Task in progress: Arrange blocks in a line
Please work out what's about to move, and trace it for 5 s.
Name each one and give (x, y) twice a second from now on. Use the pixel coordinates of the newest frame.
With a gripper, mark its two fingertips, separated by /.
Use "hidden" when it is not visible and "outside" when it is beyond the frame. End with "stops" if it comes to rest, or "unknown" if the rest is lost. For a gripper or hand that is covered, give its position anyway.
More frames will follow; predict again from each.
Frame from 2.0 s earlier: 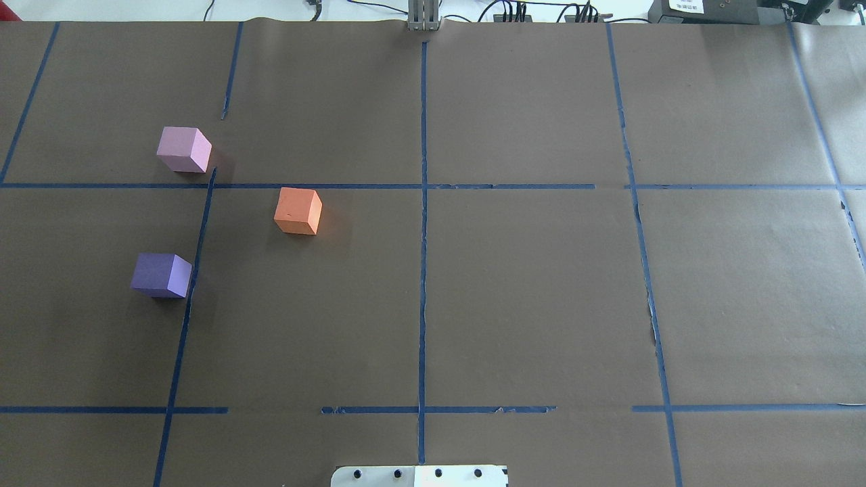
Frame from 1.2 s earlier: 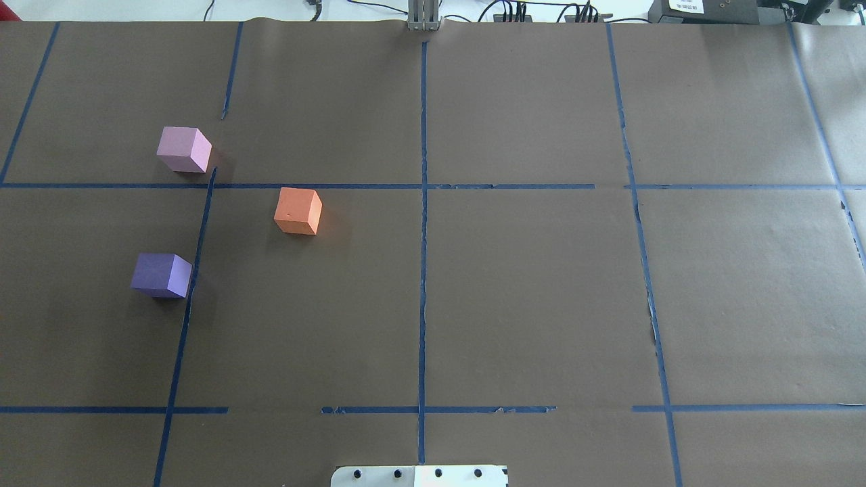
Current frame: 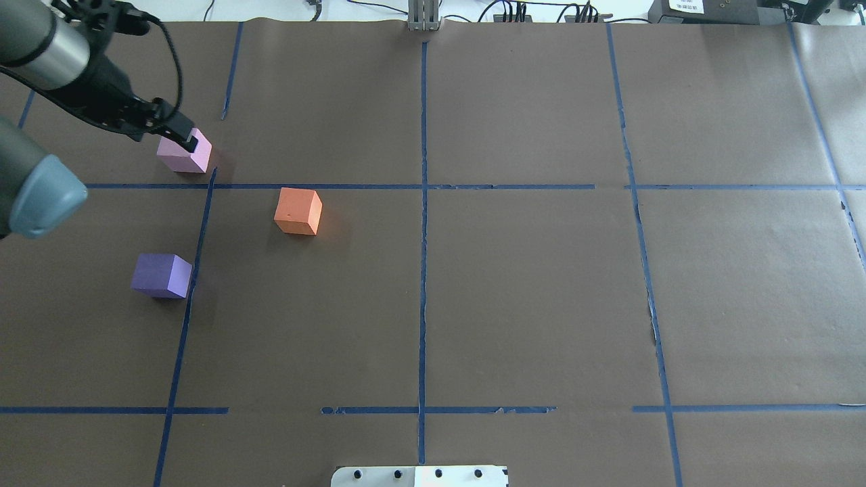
orange block: (298, 211) (298, 211) (298, 211) (298, 211) (298, 211) (298, 211) (298, 211) (291, 205) (270, 183) (238, 177) (192, 192)
robot's left gripper: (139, 137)/(187, 148) (237, 159)/(285, 169) (264, 182)/(312, 189) (260, 198)/(309, 203) (267, 214)/(315, 220) (271, 215)/(319, 220) (272, 213)/(319, 218) (283, 212)/(321, 216) (283, 195)/(312, 198) (212, 163)/(242, 166) (156, 194)/(185, 196)

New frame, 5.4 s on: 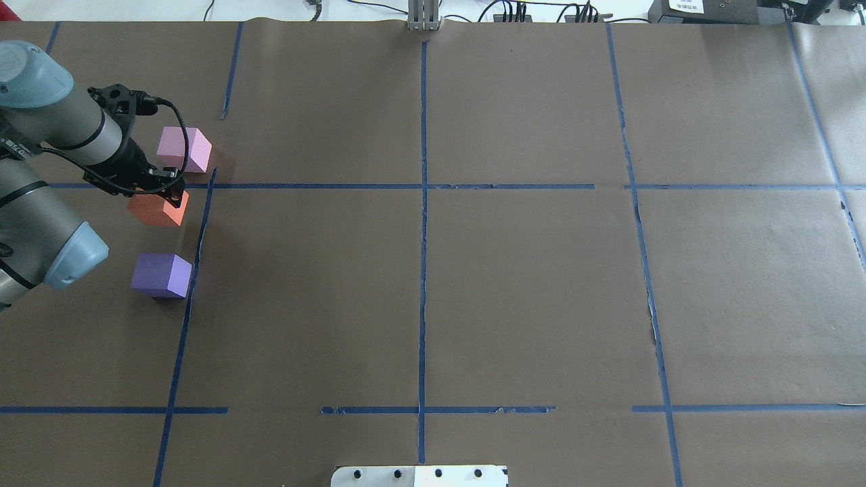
robot's left gripper: (150, 204)/(179, 206) (154, 205)/(182, 207) (158, 207)/(185, 208) (161, 212)/(188, 211) (164, 213)/(190, 213) (152, 211)/(197, 211) (141, 193)/(189, 194) (89, 157)/(143, 159) (12, 131)/(66, 142) outside outside

